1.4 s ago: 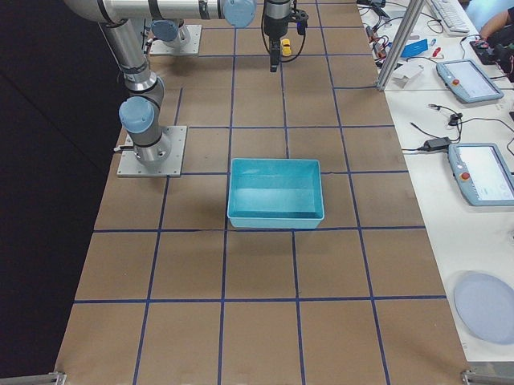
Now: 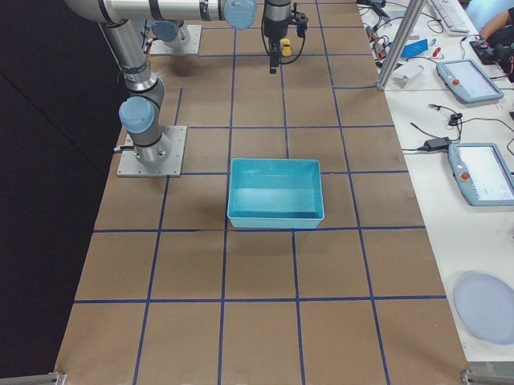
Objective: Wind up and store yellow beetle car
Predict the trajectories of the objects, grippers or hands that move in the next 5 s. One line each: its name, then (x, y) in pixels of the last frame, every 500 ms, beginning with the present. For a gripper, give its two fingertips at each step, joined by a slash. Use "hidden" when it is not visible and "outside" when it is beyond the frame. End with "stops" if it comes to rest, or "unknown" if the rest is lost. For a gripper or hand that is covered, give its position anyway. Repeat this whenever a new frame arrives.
robot's left gripper: outside/(292, 5) (298, 11)/(291, 20) (297, 20)/(286, 28) (300, 27)/(284, 30) (299, 32)/(282, 33) (299, 33)/(282, 34) (299, 40)/(282, 40) (298, 42)/(282, 42) (296, 45)/(284, 44) (296, 45)/(288, 45) (295, 49)/(288, 49)

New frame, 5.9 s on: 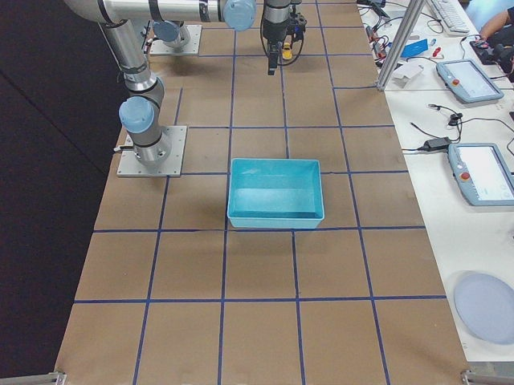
yellow beetle toy car: (287, 51) (287, 48) (287, 45) (287, 42) (286, 39) (286, 36) stops
robot's left gripper: (293, 48)/(286, 48) (293, 47)/(286, 47) (293, 42)/(286, 42) (293, 39)/(286, 39) (293, 36)/(286, 36) (293, 34)/(286, 34) (293, 33)/(286, 32) (292, 30)/(286, 30) (292, 28)/(285, 28) (292, 27)/(285, 27) (294, 24)/(282, 24)

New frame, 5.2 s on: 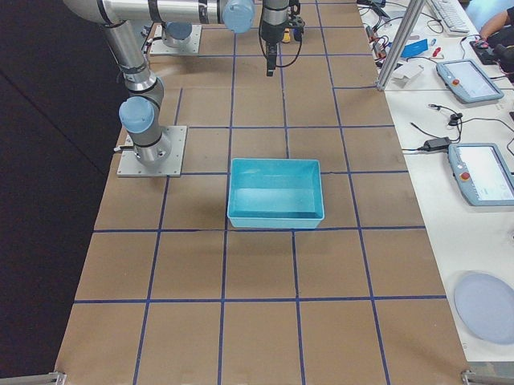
yellow beetle toy car: (286, 35) (292, 70) (297, 104) (302, 128) (307, 152) (309, 163) stops
robot's left gripper: (295, 23)/(281, 23) (296, 21)/(281, 21) (297, 17)/(282, 18) (294, 4)/(278, 7) outside outside outside outside outside stops
robot's right gripper: (270, 60)/(270, 75) (269, 60)/(269, 76) (269, 61)/(269, 77) (269, 60)/(269, 76) (269, 60)/(269, 76) (274, 63)/(276, 80) (280, 74)/(288, 91) (289, 99)/(302, 116) (297, 119)/(312, 134) (300, 139)/(321, 146) (303, 153)/(325, 153)

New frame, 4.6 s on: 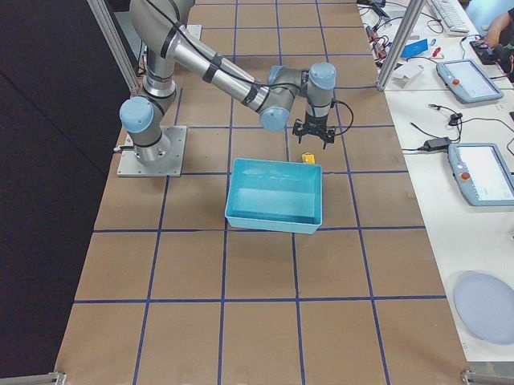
yellow beetle toy car: (309, 163) (310, 163) (312, 162) (314, 160) (317, 158) (325, 148) (322, 148) (302, 166) (281, 183) (275, 189) (269, 194)
robot's right gripper: (301, 142)/(323, 148) (304, 155)/(325, 155) (301, 161)/(320, 160) (298, 163)/(313, 163) (306, 158)/(318, 158) (320, 145)/(332, 144) (319, 138)/(332, 140) (301, 155)/(309, 163) (281, 177)/(281, 188) (269, 189)/(267, 199) (269, 187)/(266, 202)

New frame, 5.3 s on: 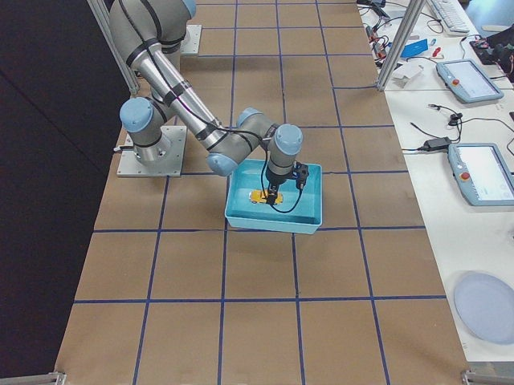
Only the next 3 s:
robot's right gripper: (271, 182)/(267, 202) (280, 155)/(277, 175) (291, 104)/(294, 123) (289, 52)/(293, 69) (283, 45)/(286, 61) stops

